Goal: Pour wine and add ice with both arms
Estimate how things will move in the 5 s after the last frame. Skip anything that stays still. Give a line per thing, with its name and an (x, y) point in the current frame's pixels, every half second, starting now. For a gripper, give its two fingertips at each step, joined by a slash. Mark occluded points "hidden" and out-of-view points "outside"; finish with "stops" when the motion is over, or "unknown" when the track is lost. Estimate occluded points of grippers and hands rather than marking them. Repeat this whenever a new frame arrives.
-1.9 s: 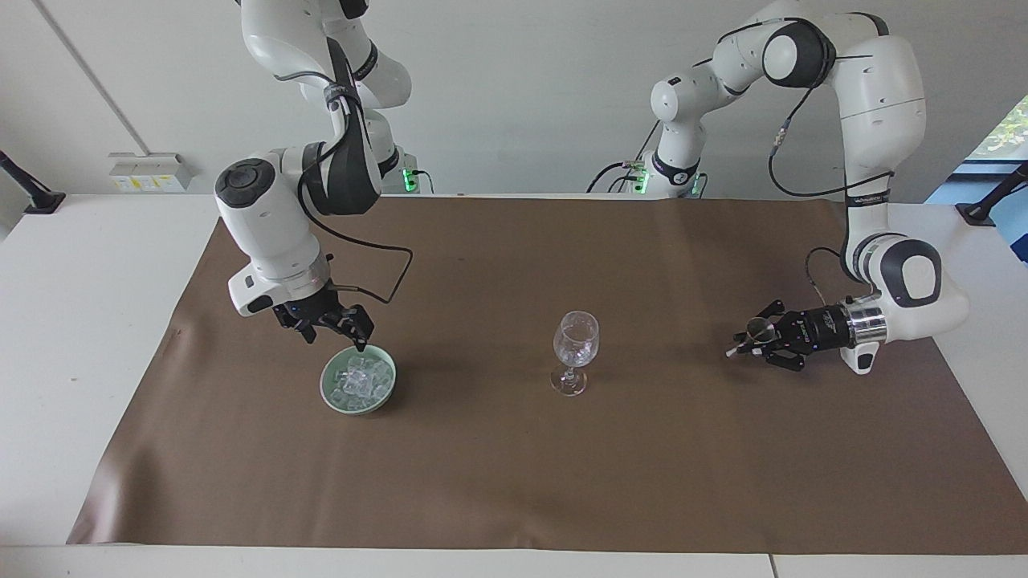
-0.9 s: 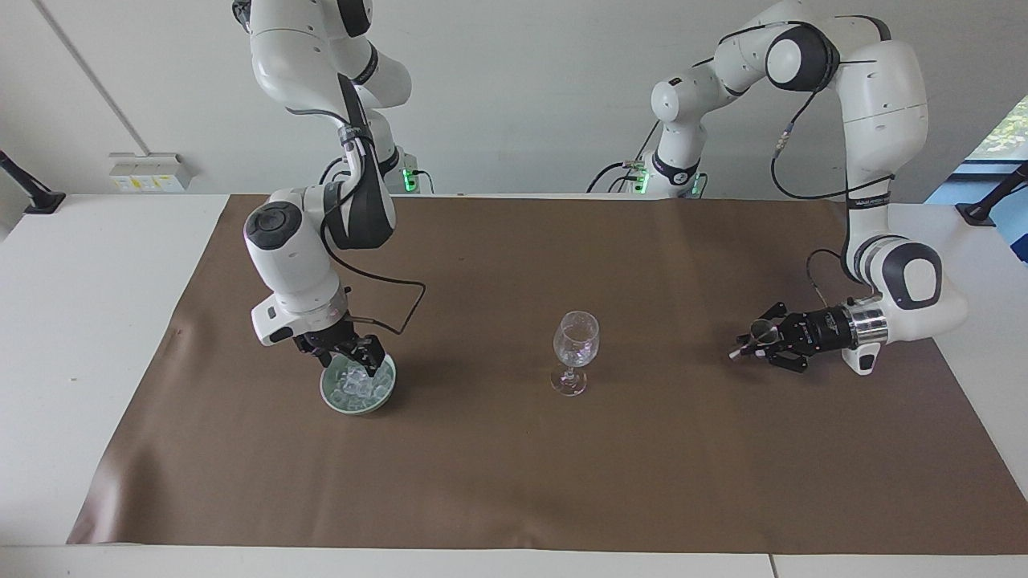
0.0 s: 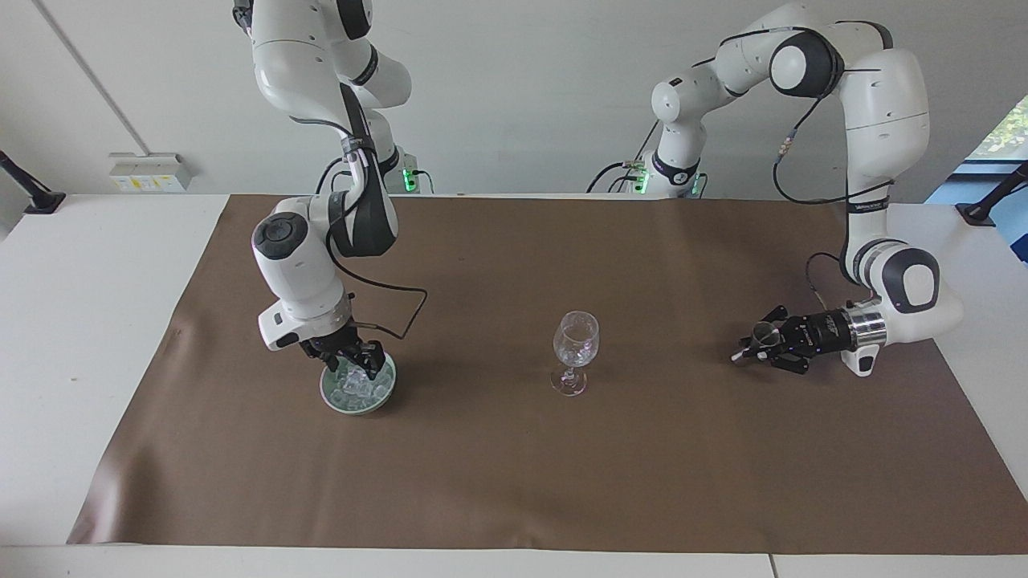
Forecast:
clear ice cube: (363, 377) (363, 377) (363, 377) (361, 377) (358, 377) (356, 377) (355, 377) (357, 378) (397, 362) (466, 329) (525, 299)
robot's left gripper: (746, 355)/(743, 345) (744, 355)/(741, 345) (743, 355)/(740, 345) (744, 355)/(740, 345) (744, 355)/(739, 341) (750, 363)/(739, 331) (755, 364)/(742, 324) (772, 360)/(761, 321) (795, 358)/(785, 322) (822, 355)/(814, 323) (842, 352)/(837, 323)
robot's right gripper: (337, 369)/(373, 376) (339, 370)/(371, 377) (342, 372)/(369, 377) (344, 372)/(367, 377) (345, 373)/(364, 377) (345, 374)/(361, 377) (347, 375)/(359, 377) (347, 377)/(360, 380) (386, 367)/(400, 367) (466, 326)/(482, 323) (519, 301)/(534, 296)

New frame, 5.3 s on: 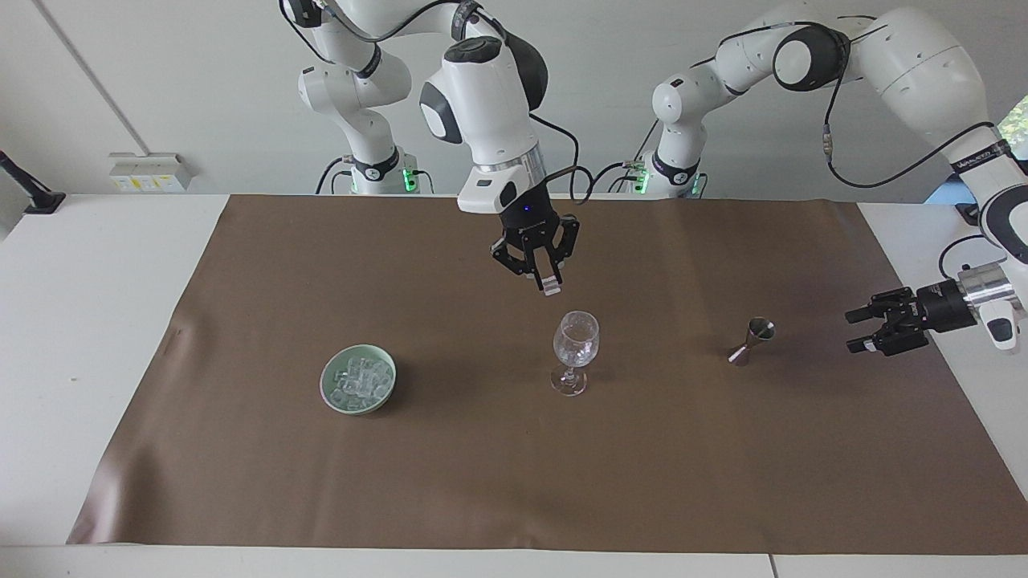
clear ice cube: (551, 286) (569, 295) (581, 305) (583, 316) (581, 326) stops
robot's left gripper: (853, 346)/(851, 319) (865, 330)/(870, 307) (861, 308)/(878, 291) (845, 289)/(876, 276) (831, 276)/(875, 270) (814, 267)/(865, 264) (788, 264)/(840, 261) (789, 247)/(842, 244) (792, 236)/(846, 233) (784, 225)/(841, 226) (786, 225)/(842, 226)
robot's right gripper: (543, 287)/(558, 281) (560, 297)/(575, 291) (574, 307)/(588, 301) (576, 318)/(590, 312) (575, 329)/(589, 323) stops

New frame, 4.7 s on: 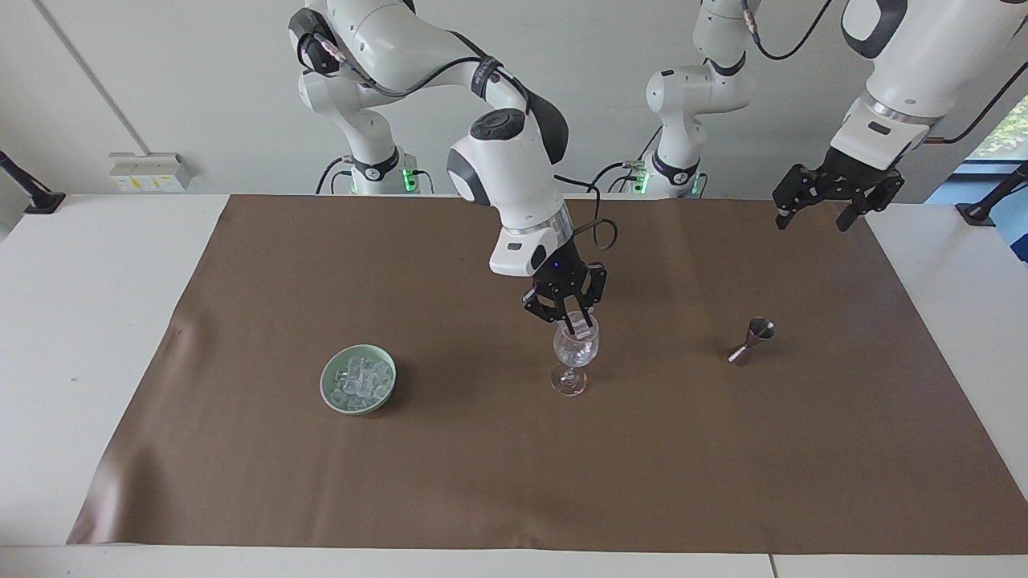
clear ice cube: (580, 326) (580, 326) (578, 342) stops
robot's right gripper: (574, 331)/(588, 325) (573, 331)/(588, 325) (572, 331)/(588, 324) (570, 331)/(586, 325) (541, 318)/(558, 312) (487, 304)/(506, 300) (387, 296)/(427, 292) (321, 268)/(380, 267) (259, 212)/(317, 219) (237, 202)/(295, 210) (233, 199)/(291, 207)

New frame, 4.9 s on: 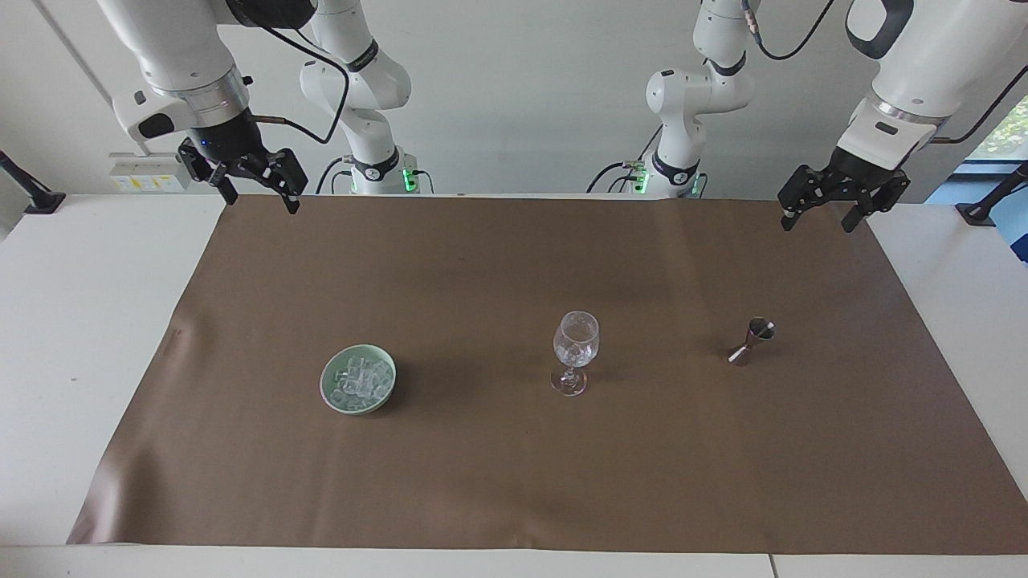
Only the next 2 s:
robot's right gripper: (235, 201)/(293, 209) (232, 191)/(290, 200) (235, 171)/(293, 179) stops

